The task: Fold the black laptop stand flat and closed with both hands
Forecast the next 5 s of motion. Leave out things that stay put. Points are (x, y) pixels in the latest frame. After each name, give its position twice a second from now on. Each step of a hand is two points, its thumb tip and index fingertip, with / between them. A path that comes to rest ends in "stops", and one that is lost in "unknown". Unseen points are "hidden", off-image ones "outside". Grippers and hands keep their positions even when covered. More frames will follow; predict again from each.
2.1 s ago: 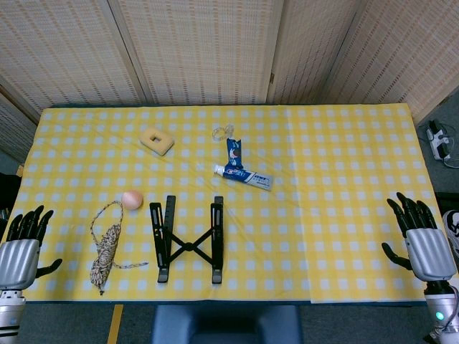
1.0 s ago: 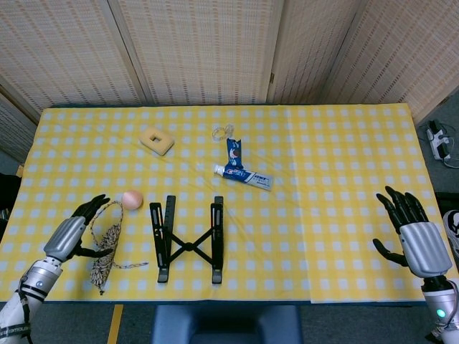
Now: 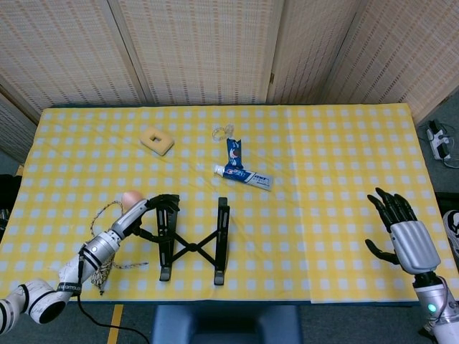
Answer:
left robot hand: (163, 239)/(179, 209) (164, 253)/(177, 228) (161, 269)/(173, 246) (159, 284)/(171, 264) (159, 286)/(171, 264) (157, 277)/(168, 252) (155, 273)/(166, 244) (155, 273)/(166, 244) (155, 273)/(166, 242) (154, 272)/(166, 237) (151, 274)/(166, 236)
right robot hand: (366, 241)/(368, 196) (336, 250)/(332, 205) (295, 263)/(285, 218) (255, 275)/(240, 232) (231, 271)/(207, 237) (223, 272)/(199, 246) (222, 274)/(199, 251) (221, 276)/(199, 257) (224, 280)/(201, 260) (230, 283)/(206, 258) (237, 286)/(211, 251)

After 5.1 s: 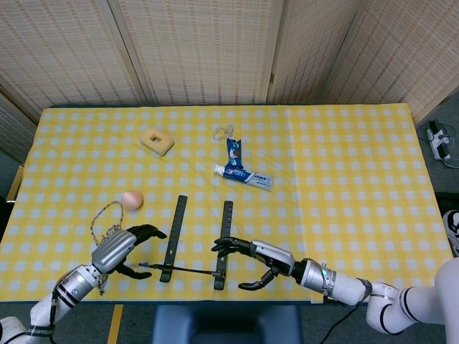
left robot hand: (151, 274)/(166, 236) (159, 274)/(167, 253) (161, 272)/(164, 257) (164, 272)/(167, 263) (163, 272)/(167, 264) (162, 272)/(164, 264) (163, 272)/(164, 264) (166, 272)/(170, 263) stops
right robot hand: (239, 286)/(212, 249) (241, 278)/(217, 241) (241, 276)/(218, 241) (242, 275)/(219, 240) (242, 274)/(219, 239) (241, 274)/(219, 239) (242, 274)/(219, 239) (233, 283)/(209, 249) (229, 279)/(212, 248) (219, 279)/(201, 251) (217, 277)/(198, 255)

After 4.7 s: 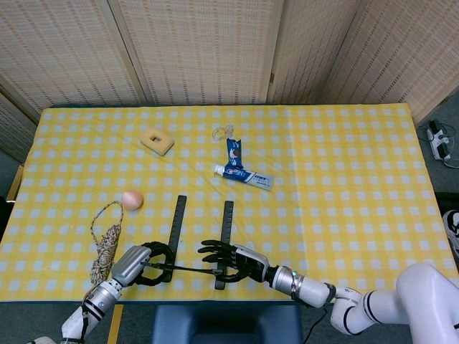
left robot hand: (166, 274)/(170, 264) (166, 275)/(170, 266) (164, 276)/(171, 262) (157, 273)/(167, 240) (138, 261)/(143, 217) (125, 250)/(128, 207) (123, 241)/(129, 200) (142, 233)/(157, 196) (159, 228)/(181, 194) (167, 223)/(188, 190) (172, 223)/(193, 190)
right robot hand: (217, 277)/(198, 251) (217, 277)/(197, 257) (218, 286)/(201, 257) (216, 286)/(207, 248) (213, 273)/(206, 232) (217, 253)/(215, 210) (231, 235)/(232, 189) (248, 234)/(245, 198) (248, 248)/(236, 233) (240, 254)/(229, 239) (236, 255)/(225, 239)

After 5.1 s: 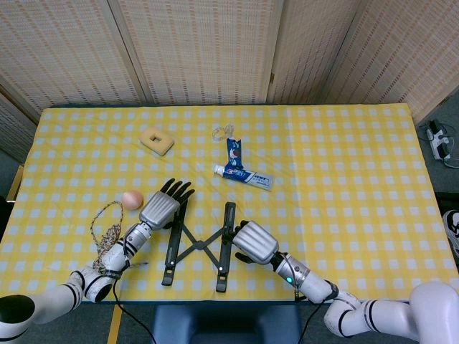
black folding laptop stand: (199, 244) (200, 245) (202, 246) (202, 246) (202, 247) (206, 249) (206, 249) (206, 249) (206, 249) (208, 247) (210, 244)
left robot hand: (174, 224)/(194, 191) (174, 224)/(194, 191) (175, 225)/(194, 191) (177, 227)/(195, 192) (183, 230)/(200, 194) (193, 232)/(211, 196) (179, 225)/(194, 186) (170, 223)/(181, 182) (164, 223)/(174, 182) (160, 222)/(170, 181) (154, 219)/(162, 177)
right robot hand: (235, 254)/(224, 239) (237, 255)/(222, 242) (230, 257)/(217, 245) (225, 256)/(212, 245) (217, 255)/(205, 244) (214, 254)/(202, 244) (213, 256)/(190, 242) (206, 257)/(186, 248) (203, 260)/(182, 249) (206, 260)/(187, 247) (215, 245)/(199, 231)

